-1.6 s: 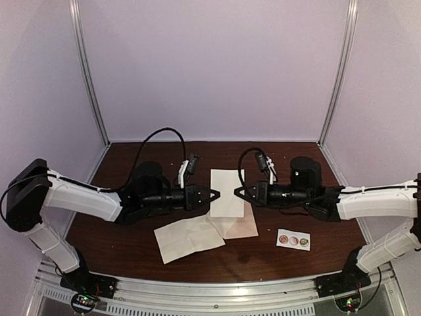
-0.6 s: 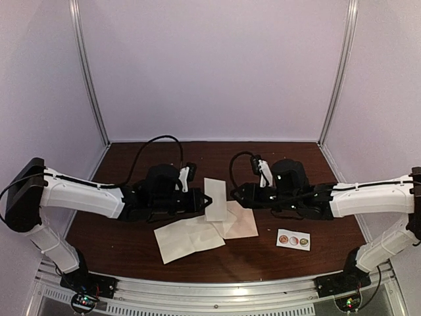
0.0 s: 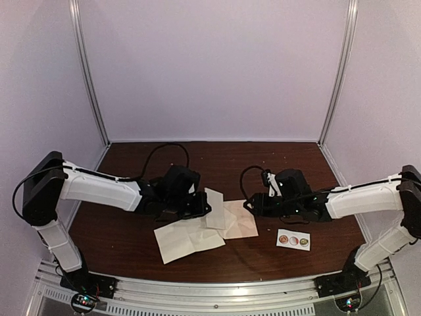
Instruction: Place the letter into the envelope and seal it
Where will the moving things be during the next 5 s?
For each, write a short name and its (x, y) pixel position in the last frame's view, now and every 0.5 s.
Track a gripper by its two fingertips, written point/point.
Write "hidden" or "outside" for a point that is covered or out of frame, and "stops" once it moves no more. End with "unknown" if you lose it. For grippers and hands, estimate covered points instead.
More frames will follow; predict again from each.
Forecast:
folded cream letter: (215, 209) (214, 214) (214, 218) (214, 220) (214, 222) (214, 223) (219, 220) (222, 221) (226, 221) stops
robot's left gripper: (210, 209)/(210, 209) (208, 216)/(208, 216) (208, 218)/(208, 218) (209, 221)/(209, 221) (209, 222)/(209, 222) (207, 222)/(207, 222) (212, 221)/(212, 221) (217, 221)/(217, 221) (221, 221)/(221, 221) stops
robot's right gripper: (244, 205)/(255, 207) (241, 216)/(252, 218) (238, 220)/(249, 222) (238, 220)/(248, 223) (239, 222)/(249, 224) (239, 222)/(249, 224) (238, 223)/(248, 224) (238, 223)/(248, 224) (241, 218)/(252, 220) (255, 212)/(266, 215) (249, 216)/(258, 219)

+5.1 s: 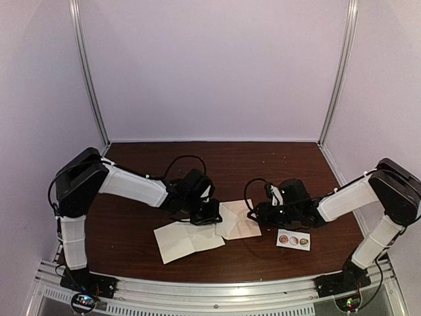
peach envelope: (237, 219) (234, 219) (228, 219) (228, 219) (228, 219) (228, 219) (228, 219) stops
robot's left gripper: (221, 220)/(221, 220) (226, 220)/(226, 220) (214, 218)/(226, 217) (211, 215)/(220, 215) (214, 216)/(218, 215) (212, 217)/(217, 217) (215, 219)/(216, 219) (218, 220)/(218, 220) (219, 222)/(220, 221) (221, 222)/(222, 222) (202, 199)/(216, 198)
robot's right gripper: (247, 216)/(256, 219) (245, 217)/(253, 221) (249, 219)/(258, 222) (249, 218)/(258, 221) (244, 219)/(251, 221) (241, 218)/(248, 220) (239, 218)/(246, 220) (237, 219)/(245, 220) (237, 219)/(244, 220) (237, 219)/(244, 220) (242, 211)/(252, 212)

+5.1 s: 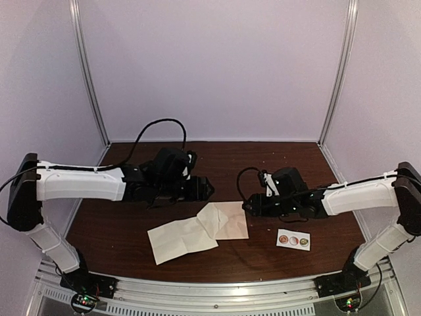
folded cream letter: (230, 221) (230, 221) (230, 220) (231, 218) (237, 215) (242, 214) stops
creased cream paper sheet: (182, 239) (182, 239) (182, 239) (185, 239) (197, 239) (200, 239) (200, 239) (200, 239) (199, 236) (205, 216) (221, 178)
peach envelope: (225, 221) (225, 221) (225, 220) (227, 218) (234, 213) (242, 212) stops
robot's left gripper: (196, 192)/(213, 191) (168, 220)/(184, 218) (174, 222)/(189, 221) (174, 227)/(187, 227) (180, 239)/(194, 241) (175, 230)/(190, 229) (171, 235)/(185, 232) (173, 236)/(183, 234) (176, 236)/(184, 234) (161, 196)/(174, 196) (196, 145)/(207, 164)
robot's right gripper: (242, 207)/(254, 208) (226, 228)/(240, 226) (199, 241)/(212, 238) (200, 237)/(212, 235) (198, 217)/(211, 215) (209, 206)/(223, 205) (218, 228)/(230, 232) (213, 232)/(223, 236) (209, 232)/(214, 234) (219, 203)/(219, 203) (232, 174)/(232, 174)

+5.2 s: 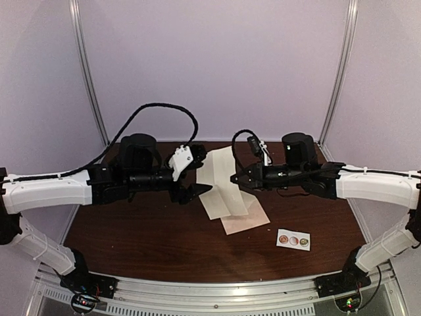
creased cream paper sheet: (220, 184) (218, 193) (218, 198) (220, 195) (220, 190) (222, 178) (227, 164) (228, 156) (228, 156) (228, 159) (230, 168)
robot's left gripper: (202, 165)/(211, 187) (211, 173)/(218, 198) (214, 185)/(219, 207) (214, 189)/(217, 198) (215, 195)/(215, 195) (215, 181)/(215, 181) (215, 160)/(215, 160) (215, 155)/(215, 155) (212, 153)/(212, 153) (213, 157)/(213, 157) (195, 143)/(197, 146)
robot's right gripper: (231, 179)/(231, 179) (228, 182)/(228, 182) (225, 180)/(225, 180) (226, 183)/(226, 183) (227, 182)/(231, 184) (264, 151)/(270, 153) (260, 169)/(263, 167) (245, 180)/(244, 178) (242, 173)/(240, 171) (240, 162)/(240, 162) (246, 165)/(246, 165)

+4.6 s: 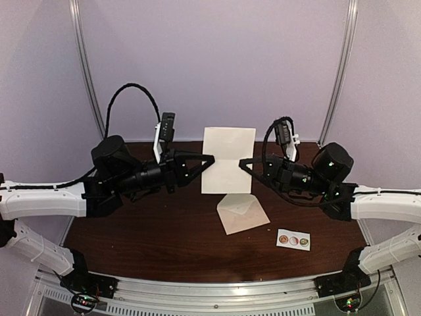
creased cream paper sheet: (228, 161) (231, 170) (232, 177) (232, 182) (230, 190) (232, 194) (236, 196) (236, 193) (228, 175) (223, 178) (220, 176)
robot's left gripper: (212, 157)/(213, 158) (189, 139)/(192, 140) (218, 164)/(222, 165) (225, 181)/(227, 183) (224, 172)/(226, 174) (225, 189)/(226, 192) (223, 195)/(223, 197) (221, 200)/(221, 201) (208, 179)/(209, 191) (211, 180)/(212, 187) (209, 180)/(209, 180)
robot's right gripper: (240, 163)/(240, 163) (248, 167)/(248, 167) (244, 176)/(244, 176) (238, 178)/(238, 178) (239, 184)/(239, 184) (240, 183)/(240, 183) (239, 181)/(239, 181) (237, 180)/(237, 180) (239, 173)/(239, 173) (234, 176)/(234, 176) (236, 190)/(236, 189)

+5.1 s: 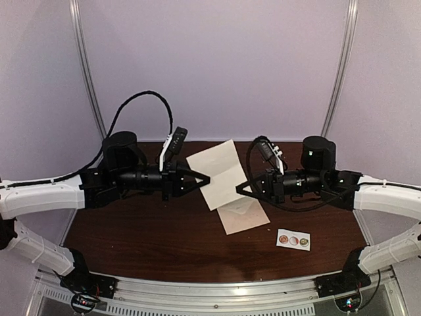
creased cream paper sheet: (219, 174) (223, 178) (223, 183) (223, 189) (223, 191) (224, 193) (223, 191) (223, 184) (227, 173) (227, 167) (226, 170)
robot's left gripper: (209, 178)/(209, 180) (180, 136)/(184, 143) (202, 156)/(209, 158) (213, 174)/(215, 180) (218, 184)/(219, 189) (219, 188)/(219, 189) (216, 185)/(216, 185) (216, 180)/(216, 180) (215, 182)/(216, 184) (211, 186)/(211, 187) (213, 182)/(209, 188)
robot's right gripper: (237, 189)/(237, 189) (241, 192)/(241, 192) (242, 194)/(242, 194) (237, 191)/(237, 191) (235, 192)/(235, 192) (235, 192)/(235, 192) (249, 175)/(250, 170) (237, 182)/(237, 178) (238, 174)/(238, 174) (240, 167)/(240, 167) (240, 169)/(240, 169)

